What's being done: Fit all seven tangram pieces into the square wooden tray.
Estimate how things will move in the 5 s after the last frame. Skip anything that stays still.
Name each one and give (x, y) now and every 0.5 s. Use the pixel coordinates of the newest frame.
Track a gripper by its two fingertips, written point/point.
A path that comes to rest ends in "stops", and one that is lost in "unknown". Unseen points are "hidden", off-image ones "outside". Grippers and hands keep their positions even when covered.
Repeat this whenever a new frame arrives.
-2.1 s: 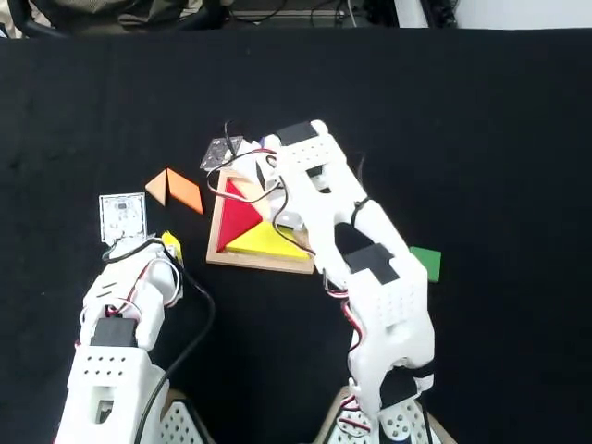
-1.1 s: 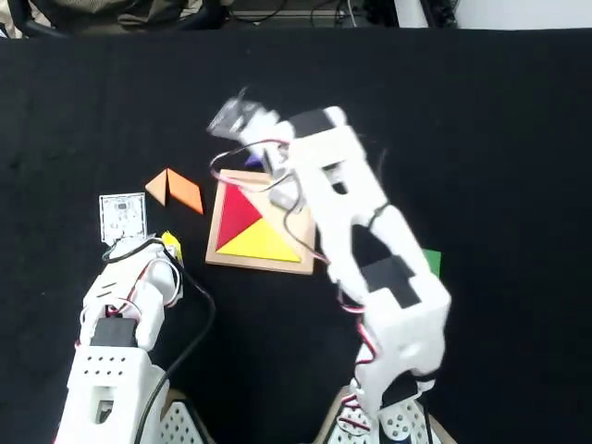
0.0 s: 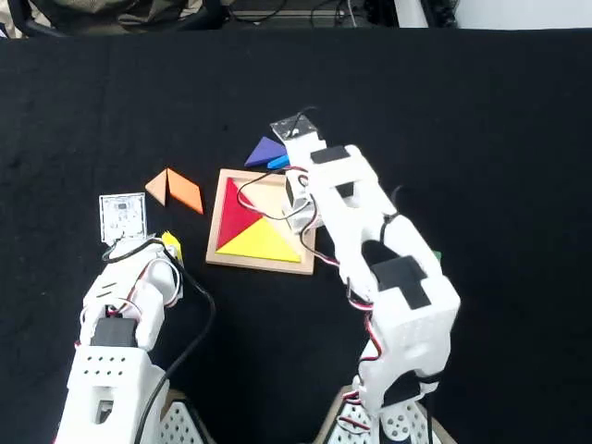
square wooden tray: (263, 221) (270, 228) (278, 235) (285, 236) stops
large red triangle: (236, 216) (241, 225) (247, 235) (253, 238) stops
large yellow triangle: (260, 243) (270, 250) (279, 257) (287, 258) stops
orange parallelogram: (185, 191) (185, 191) (185, 191) (185, 191) (185, 191) (185, 191) (185, 192) (187, 200) (185, 223) (180, 245) (180, 245)
left gripper: (168, 233)/(158, 237) (168, 233)/(158, 237) (168, 233)/(158, 237) (178, 230)/(156, 236) (180, 219)/(158, 223) (193, 176)/(170, 177) (203, 167)/(177, 174) (209, 172)/(181, 179) (208, 200)/(182, 199) (195, 233)/(176, 217) (182, 252)/(171, 225)
right gripper: (303, 225)/(312, 220) (312, 225)/(320, 221) (320, 226)/(328, 221) (339, 202)/(349, 198) (369, 217)/(379, 215) (386, 231)/(396, 230) stops

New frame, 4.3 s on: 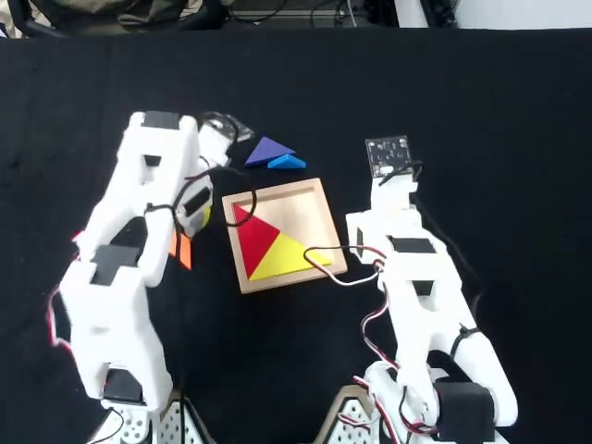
orange parallelogram: (179, 244) (180, 245) (180, 246) (182, 244) (184, 240) (186, 240) (188, 240) (186, 239) (185, 238) (188, 236) (191, 233)
left gripper: (200, 225)/(178, 214) (187, 244)/(173, 222) (174, 264)/(168, 230) (171, 267)/(168, 230) (175, 259)/(172, 226) (179, 259)/(177, 225) (182, 261)/(180, 226) (180, 258)/(179, 226) (178, 254)/(177, 226) (180, 258)/(179, 227) (183, 260)/(183, 225)

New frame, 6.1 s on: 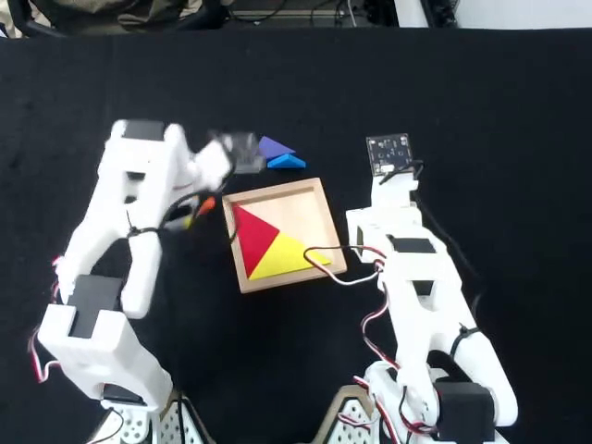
orange parallelogram: (196, 208) (259, 199) (302, 216) (305, 225) (309, 233) (301, 228) (302, 228) (302, 228) (306, 229) (313, 231) (319, 233)
left gripper: (187, 225)/(186, 202) (280, 192)/(258, 188) (314, 209)/(293, 211) (321, 212)/(296, 217) (329, 215)/(299, 223) (322, 213)/(288, 222) (321, 212)/(287, 222) (291, 210)/(277, 214) (294, 209)/(284, 213) (304, 209)/(295, 213) (315, 209)/(306, 213)
right gripper: (385, 229)/(395, 228) (411, 231)/(422, 231) (460, 237)/(470, 240) (458, 235)/(469, 238) (457, 234)/(467, 237) (450, 232)/(461, 235) stops

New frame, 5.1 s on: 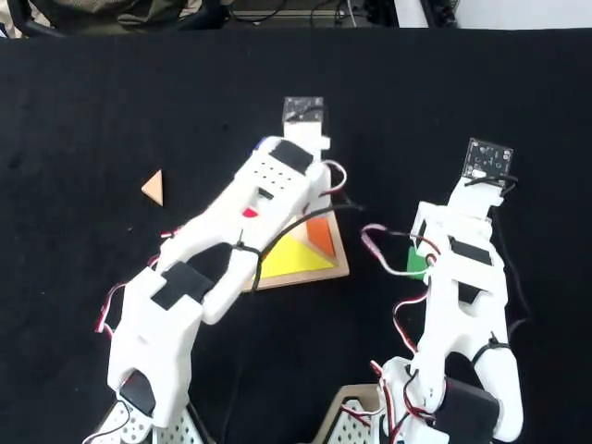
orange parallelogram: (320, 233) (320, 243) (319, 252) stops
small blue triangle: hidden hidden hidden (287, 163) (287, 163) (287, 163) (287, 163) (287, 163) hidden (292, 179) (308, 183)
left gripper: (317, 209)/(308, 213) (322, 213)/(313, 216) (327, 217)/(317, 219) (317, 136)/(304, 138) (213, 152)/(200, 154) (181, 184)/(169, 187) (171, 212)/(160, 216) (166, 228)/(154, 233) stops
right gripper: (447, 231)/(457, 234) (447, 231)/(457, 234) (447, 231)/(457, 234) (447, 231)/(457, 234) (443, 230)/(453, 233) (392, 212)/(401, 211) (328, 189)/(338, 184) (272, 175)/(280, 167) (257, 160)/(265, 154) (291, 161)/(301, 155) (316, 155)/(325, 149)

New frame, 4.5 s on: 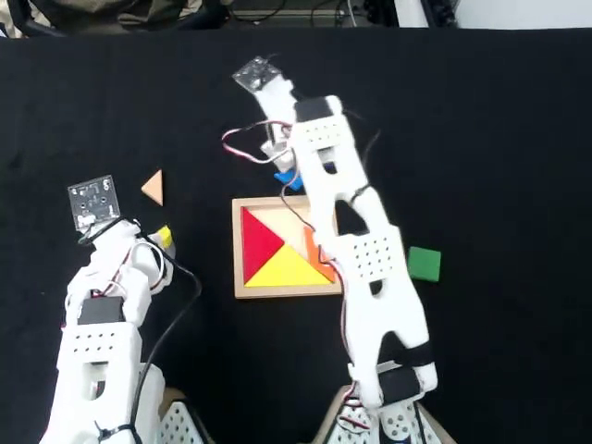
square wooden tray: (289, 246) (289, 246) (288, 247) (287, 253) (287, 253) (287, 253) (287, 253) (288, 253) (288, 253) (283, 252) (277, 252)
purple triangle: hidden hidden (321, 169) (319, 182) (319, 182) (319, 182) (329, 186) (381, 209) (393, 215) stops
small blue triangle: (292, 179) (308, 183) (322, 188) (330, 195) (330, 195) hidden (331, 198) (361, 219) hidden hidden hidden
right gripper: (291, 161)/(301, 155) (316, 155)/(325, 149) (339, 155)/(348, 149) (367, 168)/(376, 162) (341, 159)/(349, 152) (299, 174)/(308, 167) (314, 183)/(322, 176) (371, 194)/(379, 188) (354, 224)/(364, 219) (360, 221)/(370, 215) (376, 208)/(385, 202)

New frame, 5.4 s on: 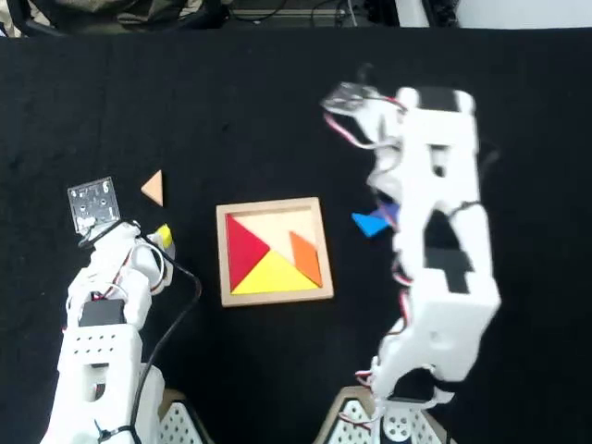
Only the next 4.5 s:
right gripper: (388, 198)/(398, 191) (407, 218)/(413, 203) (407, 227)/(411, 202) (405, 226)/(409, 195) (402, 224)/(405, 197) (400, 221)/(402, 201) (402, 209)/(403, 193) (398, 205)/(399, 185) (394, 209)/(393, 186) (394, 215)/(391, 190)

